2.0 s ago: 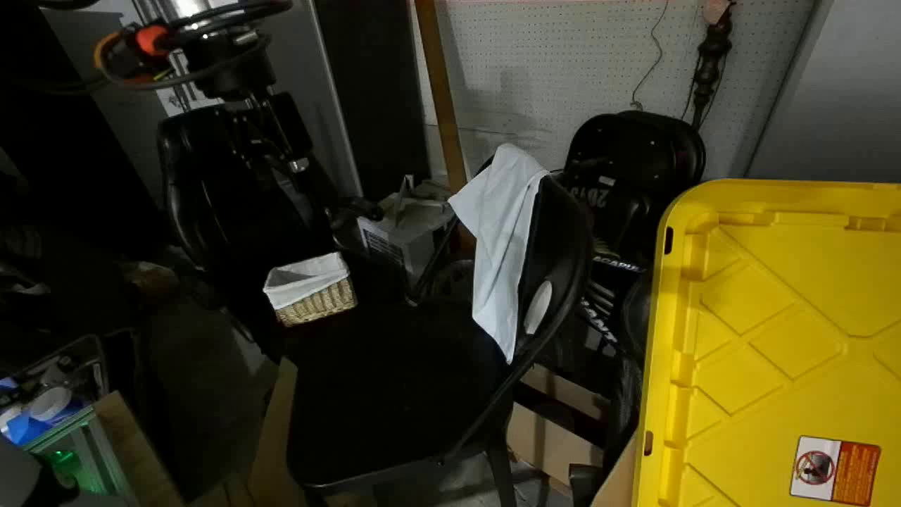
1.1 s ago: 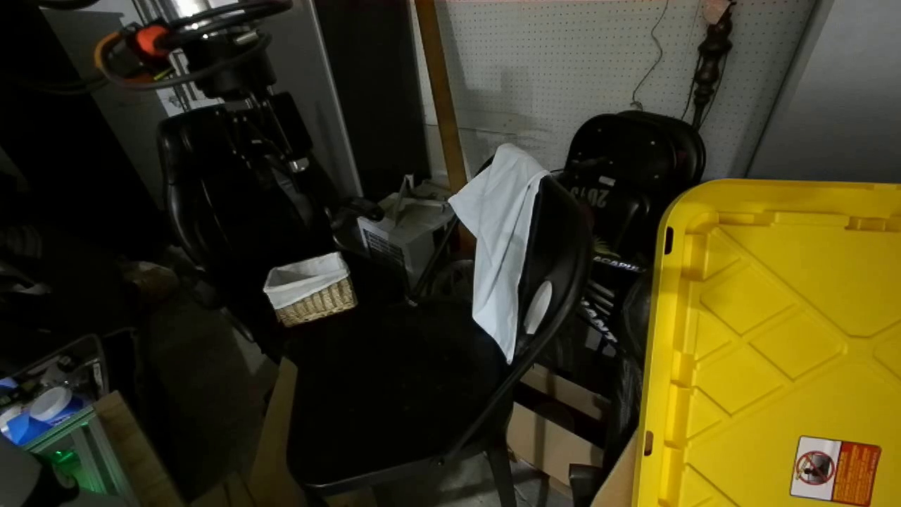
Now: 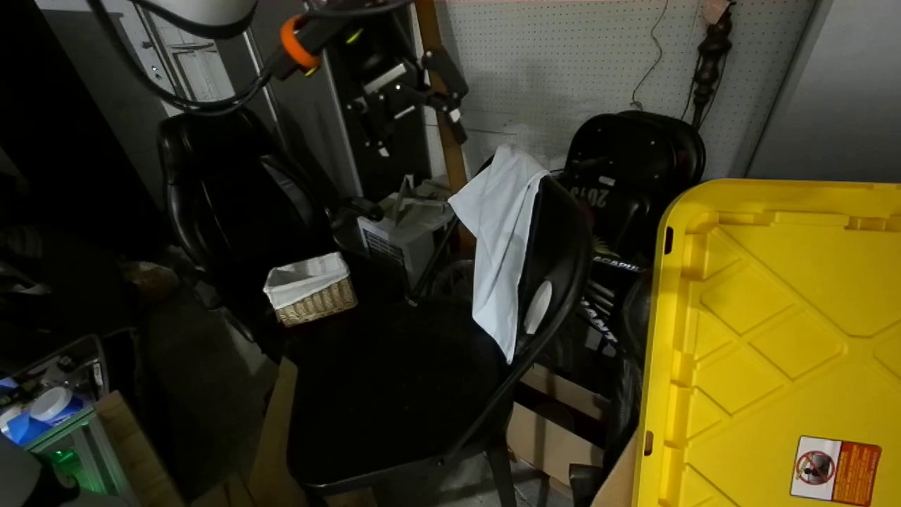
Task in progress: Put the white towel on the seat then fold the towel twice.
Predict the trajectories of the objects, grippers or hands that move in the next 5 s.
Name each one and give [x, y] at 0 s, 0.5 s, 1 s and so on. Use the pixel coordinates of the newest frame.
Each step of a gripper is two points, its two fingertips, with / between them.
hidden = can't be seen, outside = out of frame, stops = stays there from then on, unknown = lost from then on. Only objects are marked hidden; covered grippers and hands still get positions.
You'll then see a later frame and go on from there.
white towel: [501, 232] [501, 232] [501, 232] [501, 232] [500, 232] [500, 228] [501, 218] [458, 207] [352, 234] [240, 281] [331, 281]
gripper: [462, 142]/[408, 168] [520, 118]/[466, 149] [538, 134]/[490, 161] [554, 151]/[508, 175] [546, 164]/[522, 175] [536, 160]/[523, 166] [524, 146]/[522, 147] [452, 148]/[450, 148] [331, 170]/[330, 170] [243, 159]/[241, 159] [279, 199]/[277, 198]

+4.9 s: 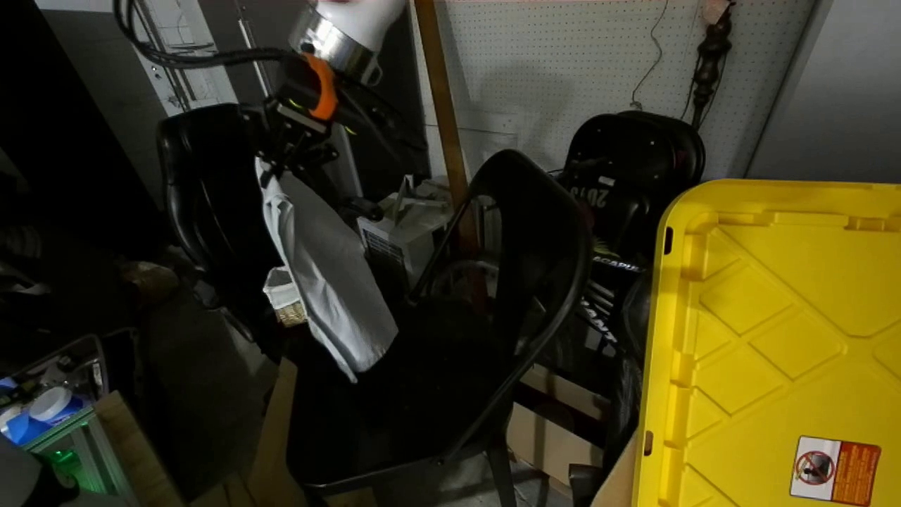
white towel: [329, 275] [339, 324] [365, 357] [395, 366] [415, 372] stops
gripper: [269, 187]/[267, 186] [339, 247]/[338, 246] [424, 272]/[423, 272] [465, 287]/[459, 288] [478, 277]/[445, 280] [460, 258]/[409, 260] [451, 260]/[401, 263] [397, 281]/[352, 279] [364, 316]/[326, 309] [360, 333]/[326, 331] [364, 331]/[332, 332]

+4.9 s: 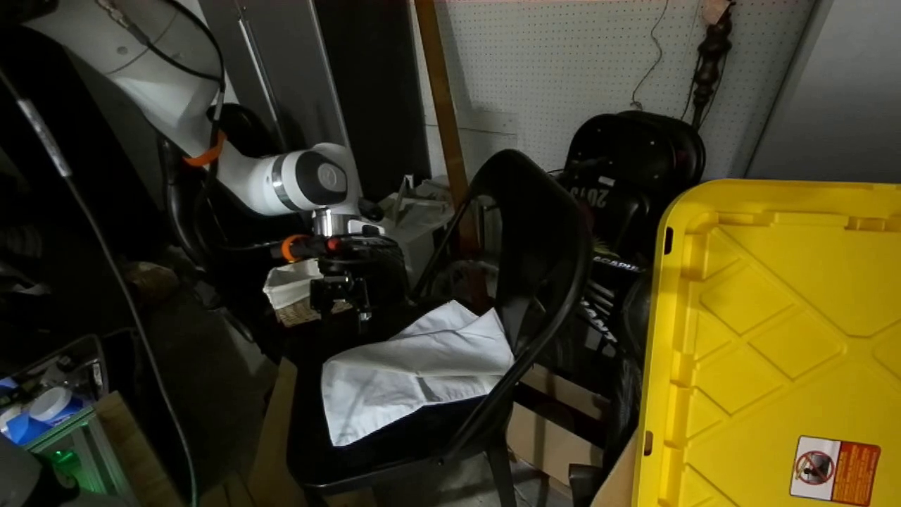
white towel: [415, 372] [415, 372] [415, 372] [415, 372] [416, 371] [396, 358] [378, 350] [374, 357] [370, 363] [389, 358] [398, 345]
gripper: [363, 332]/[331, 331] [365, 330]/[336, 336] [373, 343]/[347, 351] [380, 352]/[359, 361] [379, 359]/[372, 363] [368, 349]/[366, 350] [333, 332]/[331, 333] [295, 343]/[293, 344] [329, 336]/[326, 337] [393, 313]/[391, 314] [410, 306]/[409, 307]

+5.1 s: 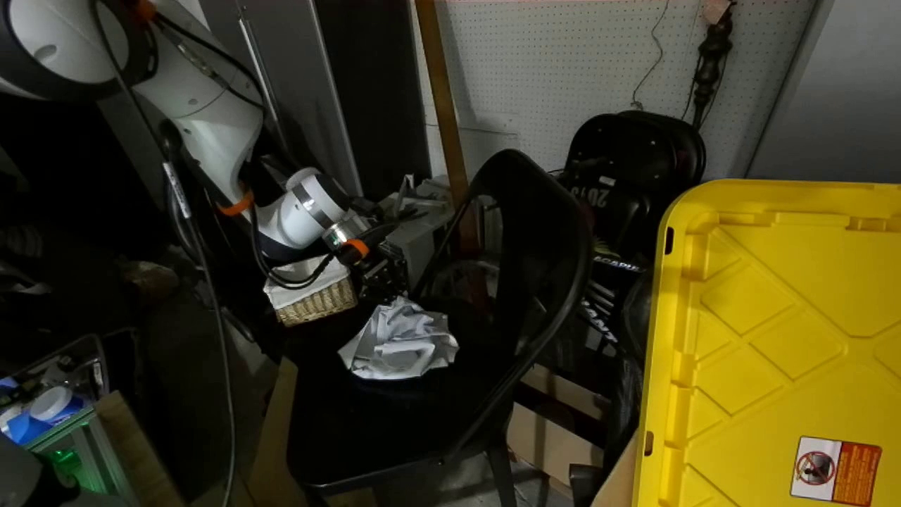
gripper: [409, 307]/[408, 308] [410, 304]/[399, 315] [390, 283]/[364, 307] [363, 274]/[330, 298] [365, 280]/[327, 298] [376, 281]/[339, 288] [382, 269]/[364, 271] [391, 257]/[390, 257] [392, 273]/[391, 273] [382, 299]/[382, 299] [371, 317]/[371, 317]

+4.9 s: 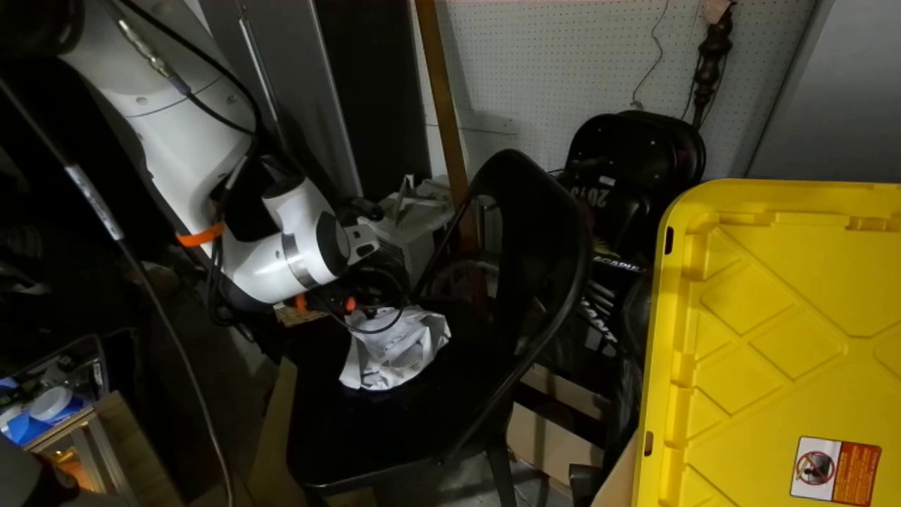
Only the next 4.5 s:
gripper: [372, 315]/[371, 315] [375, 329]/[374, 329] [379, 334]/[378, 334] [381, 330]/[381, 330] [377, 332]/[377, 331] [363, 331]/[363, 331] [355, 328]/[351, 327] [360, 315]/[343, 305] [363, 293]/[340, 267] [344, 268]/[317, 241]

